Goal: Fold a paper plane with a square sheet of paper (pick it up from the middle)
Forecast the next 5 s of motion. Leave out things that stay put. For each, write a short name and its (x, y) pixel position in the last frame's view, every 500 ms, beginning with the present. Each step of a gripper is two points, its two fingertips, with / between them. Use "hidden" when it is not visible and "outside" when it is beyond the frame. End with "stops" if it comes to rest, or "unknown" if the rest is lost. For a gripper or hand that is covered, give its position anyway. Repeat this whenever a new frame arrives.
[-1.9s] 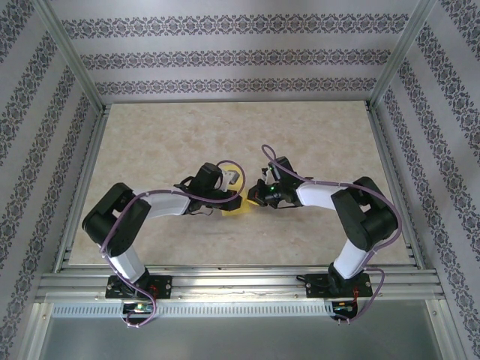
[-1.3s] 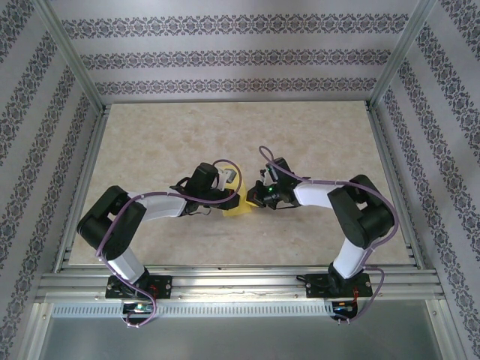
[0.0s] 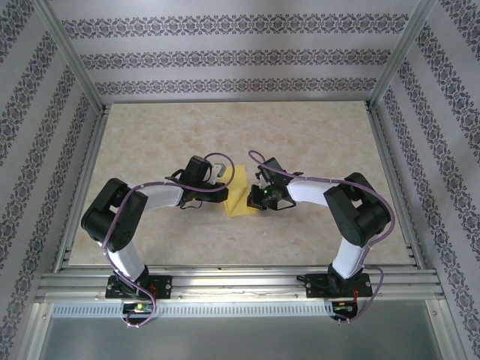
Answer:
yellow paper sheet: (238, 191) (239, 190) (241, 189) (244, 189) (245, 188) (246, 186) (248, 187) (251, 189) stops
robot's left gripper: (227, 195)/(227, 195) (227, 194)/(227, 194) (228, 195)/(228, 195) (229, 193)/(229, 193) (232, 189)/(232, 189) (232, 189)/(232, 189) (233, 190)/(234, 190) (240, 189)/(241, 189) stops

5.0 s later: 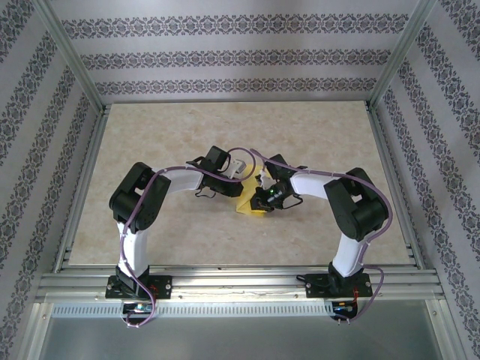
robot's left gripper: (241, 193)/(242, 193) (243, 193)/(243, 193) (243, 192)/(243, 193) (243, 193)/(244, 193) (243, 193)/(243, 193) (243, 193)/(243, 193) (243, 193)/(243, 193) (242, 194)/(245, 195) (249, 195)/(250, 195) (255, 207)/(255, 207) (251, 212)/(252, 212)
robot's right gripper: (252, 210)/(254, 210) (249, 194)/(249, 194) (251, 189)/(251, 189) (254, 194)/(254, 194) (264, 191)/(264, 191) (266, 189)/(266, 189) (256, 191)/(256, 191) (259, 194)/(259, 194) stops

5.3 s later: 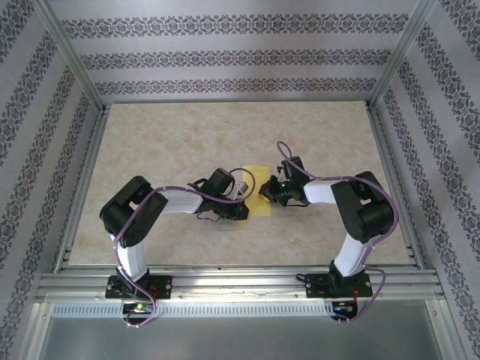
robot's left gripper: (248, 217)/(249, 217) (258, 200)/(259, 200) (252, 209)/(253, 209) (249, 212)/(250, 212) (245, 213)/(246, 213) (252, 206)/(252, 206) (250, 208)/(250, 208) (250, 208)/(250, 208) (250, 208)/(251, 208) (250, 208)/(251, 208) (251, 192)/(254, 192)
robot's right gripper: (260, 194)/(260, 194) (260, 194)/(260, 194) (260, 195)/(260, 195) (260, 195)/(260, 195) (260, 195)/(260, 195) (260, 195)/(260, 195) (254, 196)/(254, 196) (254, 200)/(254, 200) (265, 191)/(265, 191) (275, 182)/(275, 182) (268, 193)/(271, 196)

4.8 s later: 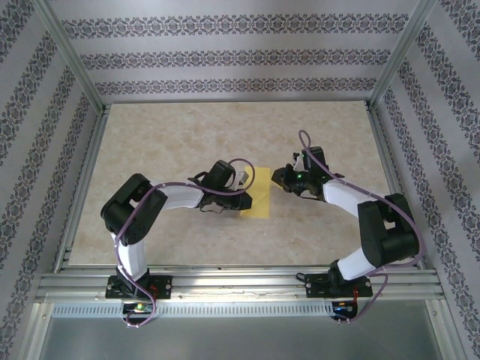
yellow paper sheet: (256, 192) (256, 192) (255, 193) (255, 194) (255, 194) (255, 194) (254, 192) (271, 173) (267, 176) (253, 189) (250, 193)
robot's left gripper: (249, 206)/(252, 206) (251, 194)/(253, 195) (246, 204)/(248, 204) (247, 205)/(248, 205) (249, 206)/(249, 206) (249, 207)/(250, 207) (249, 206)/(250, 206) (228, 181)/(242, 182) (186, 176)/(211, 174) (171, 178)/(197, 173) (205, 187)/(219, 185)
robot's right gripper: (271, 179)/(273, 181) (263, 201)/(268, 205) (264, 206)/(270, 210) (263, 206)/(269, 210) (261, 204)/(267, 209) (259, 194)/(265, 199) (260, 193)/(261, 193) (273, 169)/(273, 169) (279, 176)/(279, 176) (231, 196)/(239, 192) (270, 190)/(272, 191)

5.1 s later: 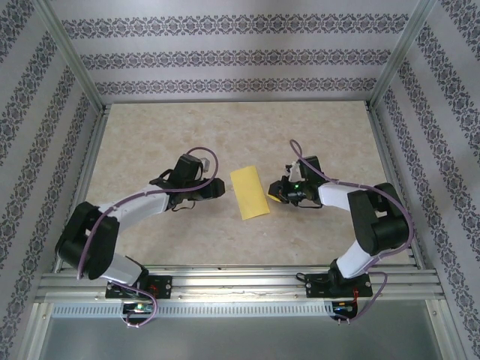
robot's left gripper: (209, 191)/(222, 189) (219, 199)/(230, 196) (232, 191)/(239, 188) (251, 188)/(252, 188) stops
robot's right gripper: (267, 193)/(268, 195) (258, 195)/(259, 196) (258, 195)/(259, 196) (259, 195)/(259, 195) (266, 182)/(266, 182) (263, 182)/(263, 182) (260, 184)/(260, 184) (261, 182)/(261, 182) (258, 174)/(258, 174) (252, 173)/(253, 173) (254, 176)/(254, 176)

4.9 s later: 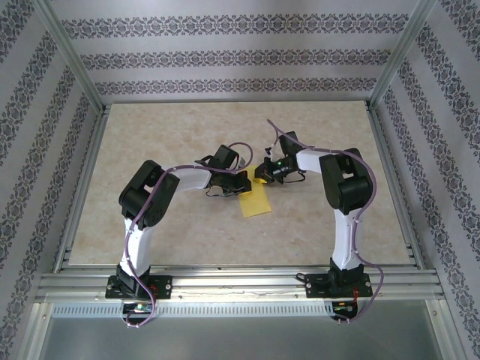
robot's left gripper: (250, 191)/(251, 191) (250, 191)/(251, 191) (251, 194)/(251, 194) (241, 192)/(248, 190) (234, 201)/(242, 196) (239, 198)/(242, 196) (242, 194)/(242, 194) stops
robot's right gripper: (254, 179)/(254, 179) (250, 164)/(251, 164) (260, 170)/(263, 171) (260, 198)/(262, 199) (259, 198)/(261, 200) (259, 198)/(261, 199) (258, 197)/(261, 199) (249, 211)/(257, 205) (240, 217)/(247, 206) (243, 213)/(248, 206) (247, 209)/(247, 208)

